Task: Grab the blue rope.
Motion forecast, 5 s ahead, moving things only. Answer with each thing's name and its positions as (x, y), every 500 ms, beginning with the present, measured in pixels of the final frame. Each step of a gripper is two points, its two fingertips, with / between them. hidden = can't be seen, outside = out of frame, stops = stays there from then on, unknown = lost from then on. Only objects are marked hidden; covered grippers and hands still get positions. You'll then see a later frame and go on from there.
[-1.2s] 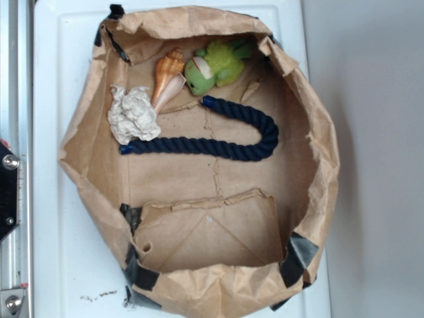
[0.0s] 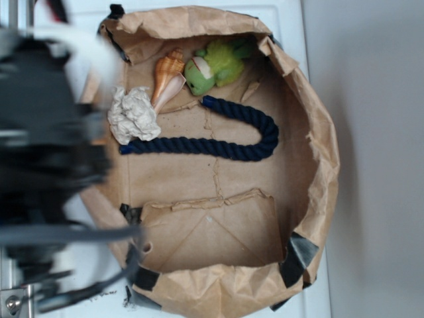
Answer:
blue rope: (219, 137) (219, 137) (219, 137) (219, 137) (219, 137) (219, 137) (219, 137) (219, 137) (219, 137) (209, 141) (192, 155)
black robot gripper: (43, 133)/(33, 192) (137, 123)/(124, 182) (201, 116)/(187, 172) (201, 116)/(187, 172) (208, 119)/(196, 172) (216, 123)/(206, 172) (224, 127)/(216, 171) (223, 132)/(217, 166) (222, 137)/(218, 161) (209, 144)/(205, 164) (194, 155)/(187, 177)

